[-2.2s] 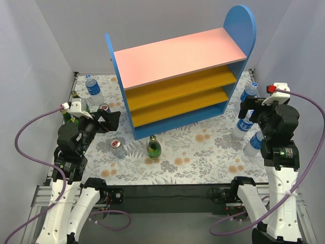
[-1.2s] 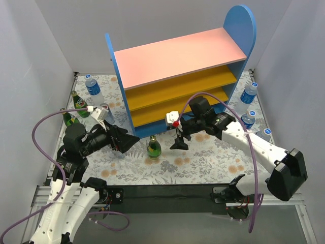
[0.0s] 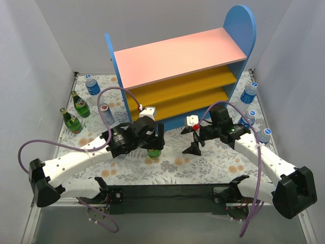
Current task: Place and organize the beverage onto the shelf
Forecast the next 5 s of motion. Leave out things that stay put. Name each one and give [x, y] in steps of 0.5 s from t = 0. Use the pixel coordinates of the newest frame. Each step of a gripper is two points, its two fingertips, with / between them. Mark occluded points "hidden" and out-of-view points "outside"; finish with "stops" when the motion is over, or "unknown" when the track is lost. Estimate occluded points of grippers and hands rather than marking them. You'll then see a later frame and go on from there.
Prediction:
green glass bottle: [154, 147] [155, 148] [155, 148] [161, 147] [168, 143] [175, 137] [177, 133] [178, 133] [180, 134] [182, 133] [184, 132]
robot's left gripper: [148, 140]/[163, 142] [148, 139]/[159, 141] [152, 137]/[158, 138] [157, 137]/[163, 139] [165, 132]/[171, 134] [171, 126]/[177, 127] [174, 120]/[180, 122] [174, 120]/[181, 121] [177, 120]/[183, 120] [179, 119]/[185, 120] [181, 119]/[187, 119]
robot's right gripper: [182, 152]/[181, 134] [182, 153]/[181, 135] [182, 154]/[181, 136] [181, 153]/[180, 136] [179, 158]/[179, 140] [175, 149]/[178, 132] [173, 144]/[175, 127] [172, 142]/[174, 128] [175, 143]/[176, 130] [176, 144]/[176, 131] [174, 144]/[174, 128]

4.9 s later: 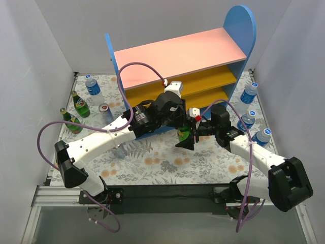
green glass bottle: [184, 132] [183, 131] [183, 130] [183, 130] [183, 130] [184, 130] [184, 130] [184, 131] [185, 130] [190, 127] [193, 125]
robot's left gripper: [182, 119]/[188, 120] [181, 118]/[187, 119] [180, 117]/[186, 118] [180, 118]/[186, 119] [179, 118]/[187, 119] [174, 117]/[187, 119] [172, 116]/[187, 118] [173, 110]/[188, 112] [174, 112]/[187, 115] [166, 130]/[177, 136] [171, 147]/[179, 157]
robot's right gripper: [174, 145]/[175, 128] [174, 143]/[175, 127] [174, 141]/[175, 127] [174, 141]/[175, 128] [175, 142]/[175, 128] [176, 142]/[176, 129] [176, 142]/[176, 128] [176, 143]/[176, 130] [178, 142]/[179, 130] [182, 136]/[185, 124] [184, 134]/[187, 122]

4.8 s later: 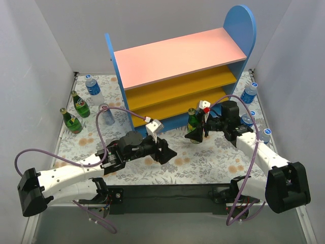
green glass bottle: [193, 125] [193, 124] [194, 123] [196, 117] [201, 105] [206, 92] [210, 75] [216, 57] [219, 40] [222, 32] [225, 28]
robot's left gripper: [168, 145]/[177, 153] [178, 146]/[185, 156] [180, 145]/[187, 156] [180, 145]/[187, 155] [189, 137]/[196, 146] [201, 126]/[208, 135] [208, 113]/[216, 122] [211, 110]/[219, 118] [211, 111]/[219, 119] [203, 117]/[211, 126] [198, 124]/[205, 133]
robot's right gripper: [184, 135]/[187, 123] [184, 134]/[187, 122] [185, 133]/[187, 121] [186, 125]/[189, 113] [189, 113]/[193, 100] [193, 102]/[197, 87] [196, 86]/[201, 71] [200, 65]/[207, 52] [204, 47]/[212, 36] [206, 37]/[217, 27] [209, 34]/[223, 24]

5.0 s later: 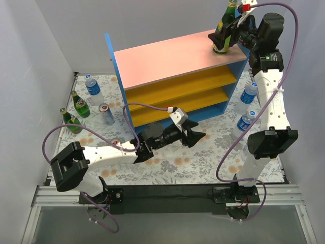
green glass bottle: [225, 28] [225, 28] [225, 30] [223, 30] [222, 27] [221, 25] [219, 23] stops
robot's left gripper: [198, 124]/[205, 133] [193, 126]/[200, 136] [189, 129]/[197, 139] [187, 130]/[195, 140] [183, 131]/[191, 141] [181, 132]/[189, 141] [181, 131]/[188, 141] stops
robot's right gripper: [209, 34]/[223, 24] [210, 34]/[226, 22] [213, 41]/[230, 29] [215, 41]/[229, 31] [215, 36]/[229, 27] [213, 33]/[228, 24] [212, 31]/[227, 23] [212, 29]/[228, 21] [212, 28]/[229, 21] [209, 34]/[228, 24] [211, 37]/[231, 28]

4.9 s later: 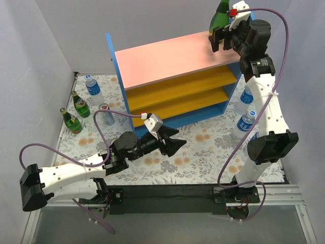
robot's left gripper: [179, 131]/[186, 140] [177, 133]/[185, 144] [167, 134]/[174, 150] [124, 129]/[138, 140] [102, 132]/[120, 134] [91, 114]/[110, 117] [71, 78]/[96, 79] [101, 42]/[138, 47] [92, 0]/outside outside [33, 31]/[59, 16]
robot's right gripper: [211, 36]/[230, 27] [219, 43]/[240, 34] [214, 85]/[231, 66] [207, 124]/[218, 105] [206, 137]/[215, 120] [207, 136]/[216, 120] [207, 135]/[216, 119] [207, 136]/[216, 119] [208, 135]/[218, 120] stops

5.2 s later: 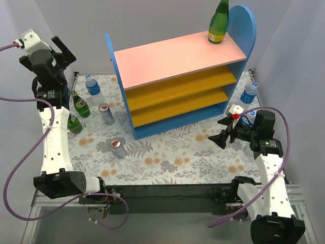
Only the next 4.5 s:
green glass bottle: [81, 105] [81, 105] [81, 105] [81, 105] [81, 105] [82, 105] [83, 109] [88, 118] [99, 123] [111, 124]
robot's left gripper: [44, 61]/[65, 48] [63, 83]/[82, 72] [70, 95]/[85, 86] [71, 98]/[83, 91] [71, 98]/[81, 92] [73, 95]/[78, 93] [73, 98]/[78, 96] [78, 111]/[83, 108] [89, 113]/[95, 111] [103, 113]/[108, 112]
robot's right gripper: [208, 136]/[217, 122] [206, 140]/[214, 125] [206, 142]/[214, 127] stops

